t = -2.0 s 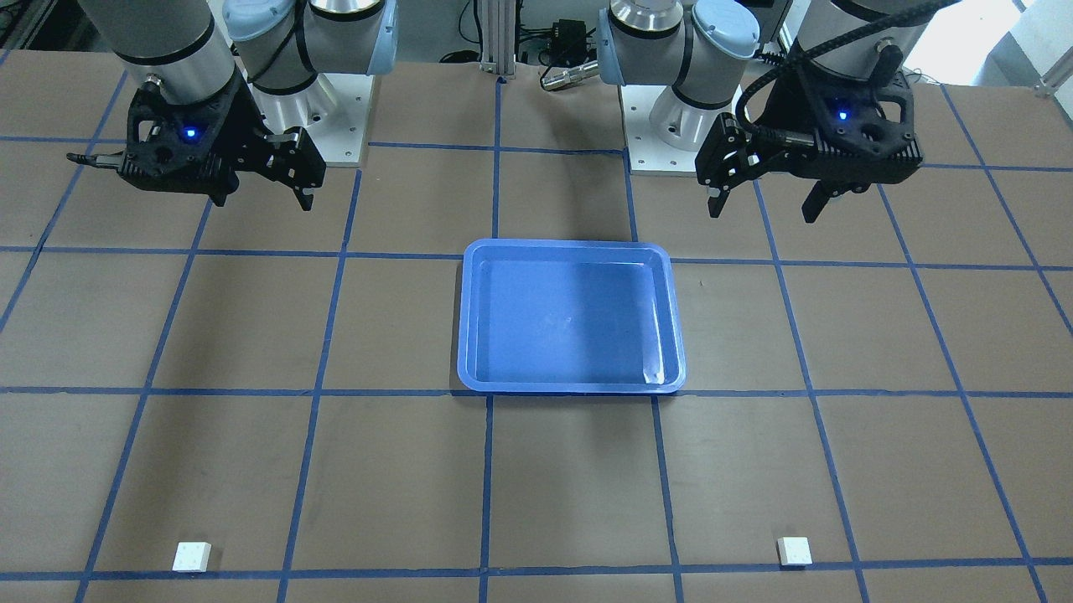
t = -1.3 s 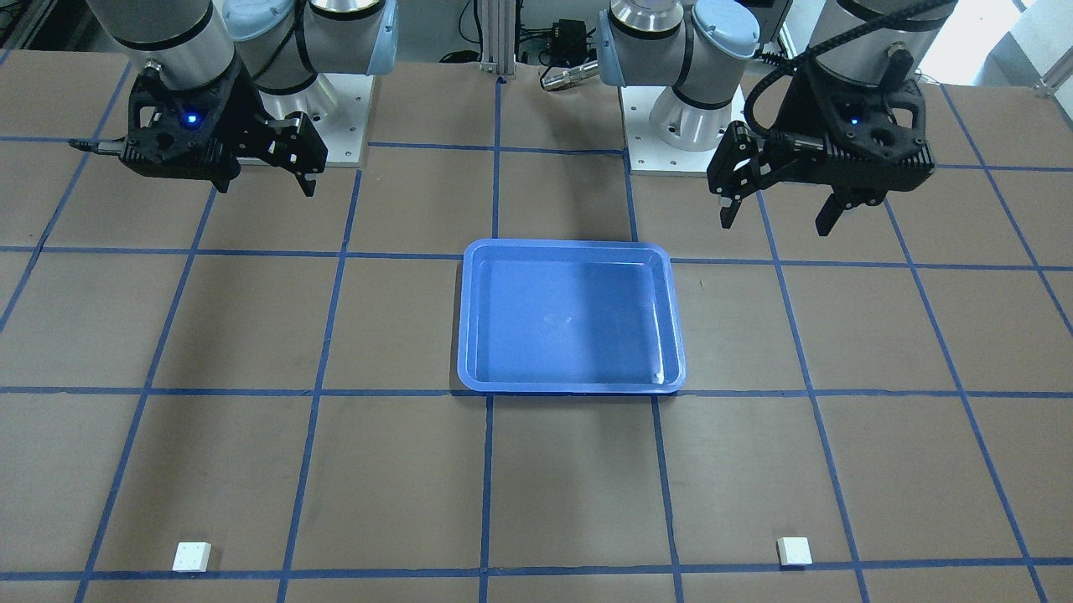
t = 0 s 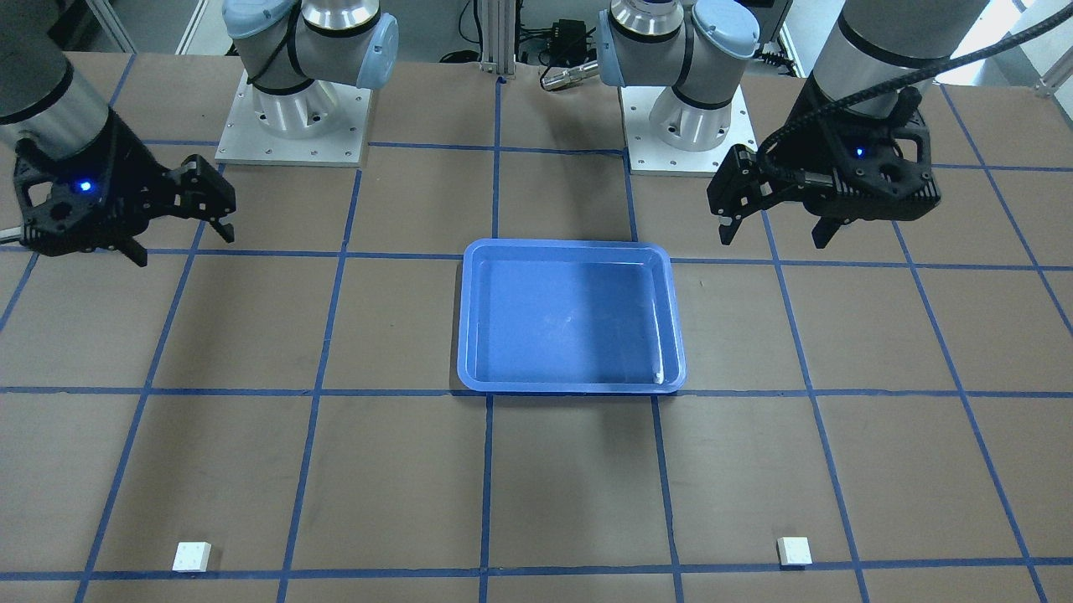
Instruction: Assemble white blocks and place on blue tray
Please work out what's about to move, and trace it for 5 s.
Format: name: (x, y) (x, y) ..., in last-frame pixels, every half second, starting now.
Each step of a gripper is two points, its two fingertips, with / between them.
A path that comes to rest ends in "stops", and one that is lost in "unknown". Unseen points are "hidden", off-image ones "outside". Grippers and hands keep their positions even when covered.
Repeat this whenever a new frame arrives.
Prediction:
robot's left gripper: (810, 246)/(725, 242) (814, 347)/(736, 345) (830, 451)/(756, 449) (840, 510)/(770, 507) (846, 540)/(778, 534) (837, 550)/(772, 545) (827, 546)/(765, 541) (815, 545)/(771, 542) (811, 543)/(786, 542) (780, 489)/(755, 487) (701, 403)/(677, 402)
robot's right gripper: (231, 236)/(151, 257) (134, 332)/(53, 382) (106, 435)/(37, 505) (117, 473)/(64, 548) (132, 502)/(93, 581) (152, 506)/(123, 584) (170, 507)/(146, 582) (182, 514)/(161, 590) (188, 518)/(168, 590) (194, 524)/(179, 582) (192, 539)/(185, 567)

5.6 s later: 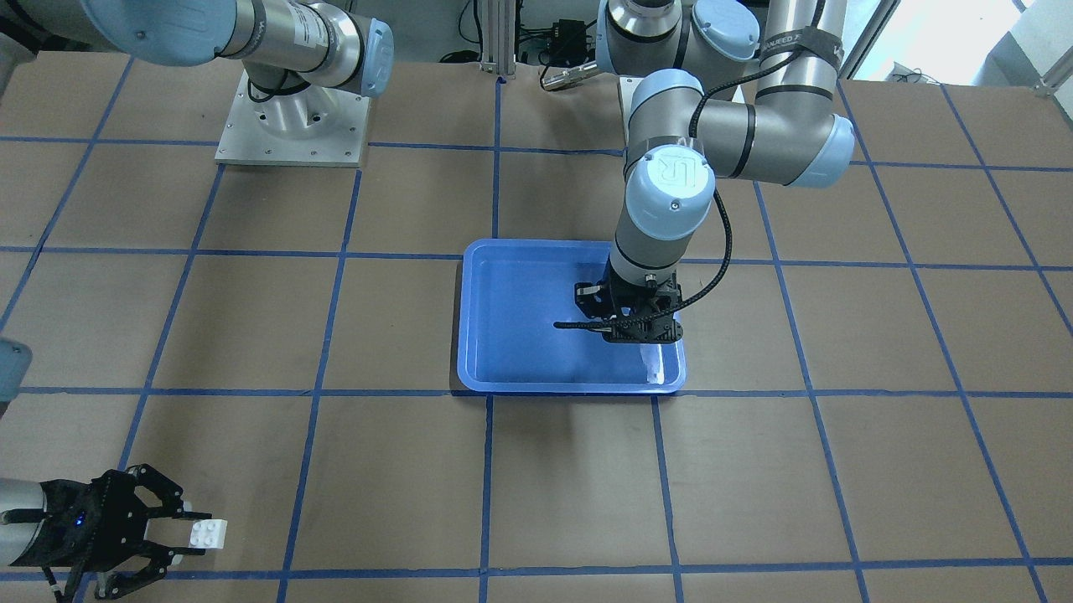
white block: (208, 534) (267, 482) (325, 429) (378, 393) (429, 365) (471, 342) (503, 328) (525, 321) (534, 324) (542, 327) (547, 326)
robot's left gripper: (627, 325)/(604, 324) (599, 310)/(578, 310) (593, 310)/(572, 311) (593, 311)/(570, 312) (611, 315)/(566, 318) (614, 325)/(586, 326) (612, 319)/(603, 319) (604, 313)/(600, 313) (599, 313)/(595, 312) stops
robot's right gripper: (208, 519)/(202, 548) (247, 470)/(243, 500) (318, 413)/(316, 441) (387, 381)/(384, 406) (432, 359)/(429, 382) (475, 331)/(473, 352) (510, 313)/(509, 334) (525, 306)/(524, 326) (533, 310)/(532, 329) (540, 316)/(539, 335) (545, 313)/(544, 332)

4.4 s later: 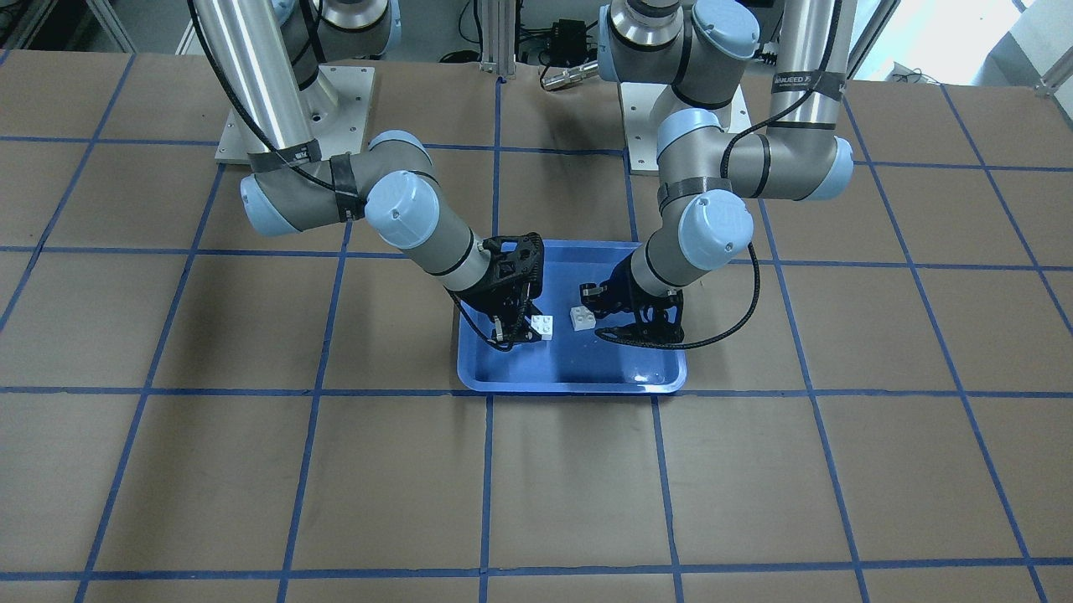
robot's right gripper: (538, 317)/(537, 336) (545, 313)/(544, 332) (547, 316)/(546, 335) (548, 317)/(547, 336) (552, 313)/(552, 332) (554, 312)/(553, 331) (553, 302)/(553, 338) (552, 295)/(549, 345) (541, 298)/(526, 351) (449, 321)/(404, 372) (314, 320)/(239, 337)

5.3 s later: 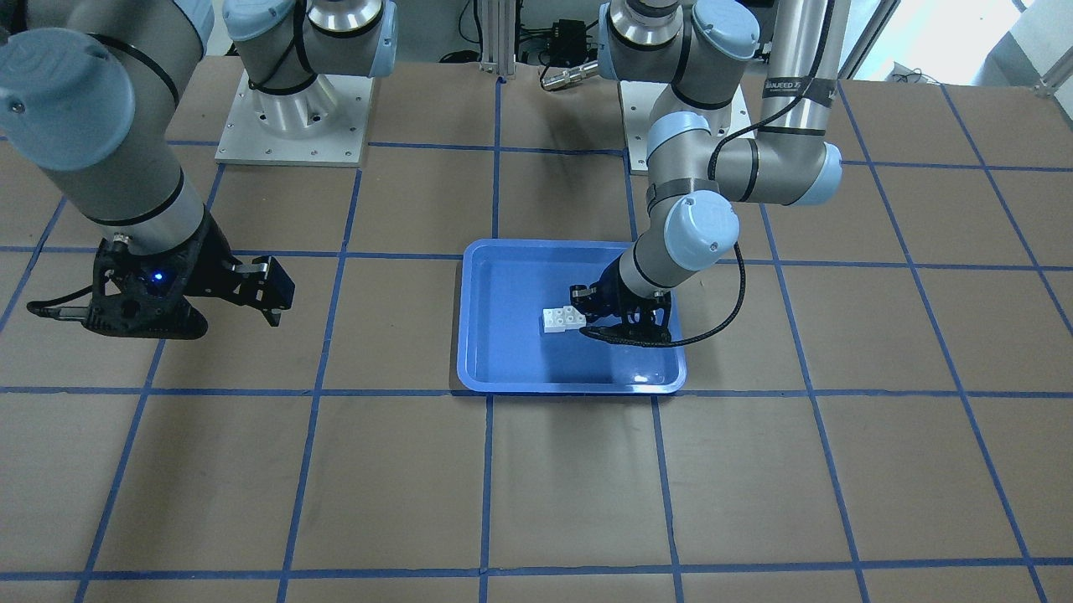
robot's left gripper: (587, 316)/(585, 316) (584, 316)/(582, 316) (584, 317)/(582, 317) (606, 333)/(602, 333) (663, 339)/(654, 339) (727, 298)/(708, 297) (768, 241)/(714, 240) (788, 223)/(707, 222) (778, 224)/(700, 221) stops
robot's right gripper: (276, 319)/(195, 318) (271, 305)/(190, 296) (292, 238)/(210, 236) (297, 213)/(215, 214) (296, 211)/(214, 212) (298, 213)/(217, 213) (311, 219)/(235, 219) (319, 220)/(246, 220) stops

